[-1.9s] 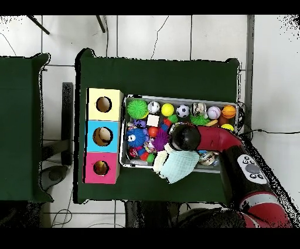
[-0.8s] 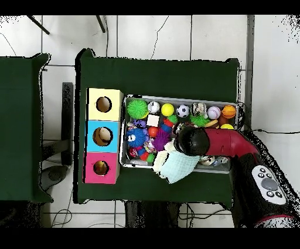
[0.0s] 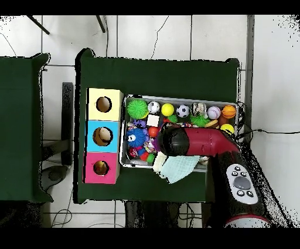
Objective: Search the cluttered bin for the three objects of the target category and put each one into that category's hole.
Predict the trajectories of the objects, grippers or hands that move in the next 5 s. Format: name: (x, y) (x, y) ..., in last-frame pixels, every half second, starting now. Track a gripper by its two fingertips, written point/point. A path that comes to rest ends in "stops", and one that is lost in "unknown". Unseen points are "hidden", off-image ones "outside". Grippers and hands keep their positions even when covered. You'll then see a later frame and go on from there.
gripper: (172, 128)/(181, 131) (173, 127)/(180, 133) (173, 130)/(179, 137) (174, 131)/(179, 139) (185, 134)/(189, 142) (186, 136)/(190, 144) (184, 136)/(188, 144) (183, 134)/(187, 142) (185, 132)/(189, 140) (187, 128)/(191, 136) (187, 125)/(191, 133)

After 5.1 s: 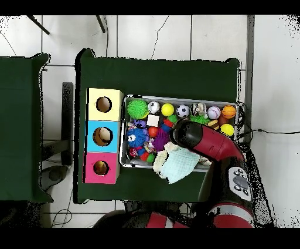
gripper: (187, 125)/(191, 133) (187, 125)/(191, 133) (190, 124)/(194, 132) (195, 117)/(199, 126) (198, 105)/(202, 114) (194, 98)/(198, 106) (190, 96)/(194, 104) (191, 94)/(195, 102) (191, 95)/(196, 103) (188, 109)/(193, 118) (186, 118)/(190, 126)

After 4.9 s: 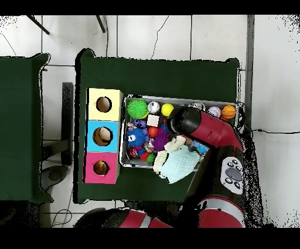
gripper: (186, 118)/(190, 126) (185, 119)/(189, 127) (187, 119)/(192, 128) (195, 121)/(199, 130) (196, 121)/(200, 129) (193, 120)/(197, 128) (192, 117)/(196, 125) (191, 116)/(195, 123) (193, 116)/(197, 124) (193, 117)/(197, 125) (194, 123)/(198, 132)

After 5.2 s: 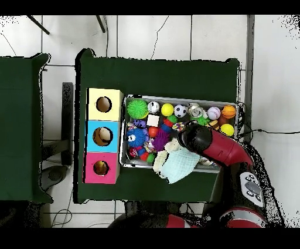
gripper: (195, 128)/(199, 136) (194, 138)/(198, 146) (191, 139)/(195, 147) (190, 139)/(194, 146) (190, 136)/(194, 144) (189, 131)/(193, 138) (187, 130)/(192, 138) (184, 130)/(189, 138) (181, 129)/(185, 137) (175, 129)/(180, 136) (180, 131)/(184, 138)

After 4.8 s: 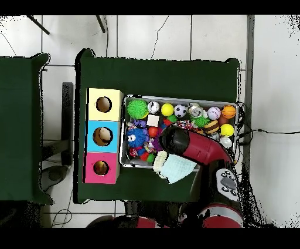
gripper: (176, 130)/(181, 137) (182, 131)/(186, 139) (181, 130)/(185, 138) (182, 128)/(186, 135) (182, 123)/(186, 131) (180, 120)/(185, 128) (178, 112)/(182, 120) (173, 109)/(178, 117) (180, 105)/(184, 114) (193, 100)/(196, 108) (195, 98)/(199, 107)

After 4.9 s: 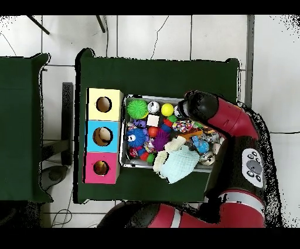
gripper: (195, 98)/(199, 107) (189, 97)/(193, 105) (186, 97)/(191, 105) (186, 99)/(191, 106) (187, 97)/(192, 105) (189, 98)/(194, 106) (187, 106)/(192, 114) (187, 118)/(191, 126) (186, 123)/(191, 131) (182, 126)/(186, 134) (181, 125)/(186, 132)

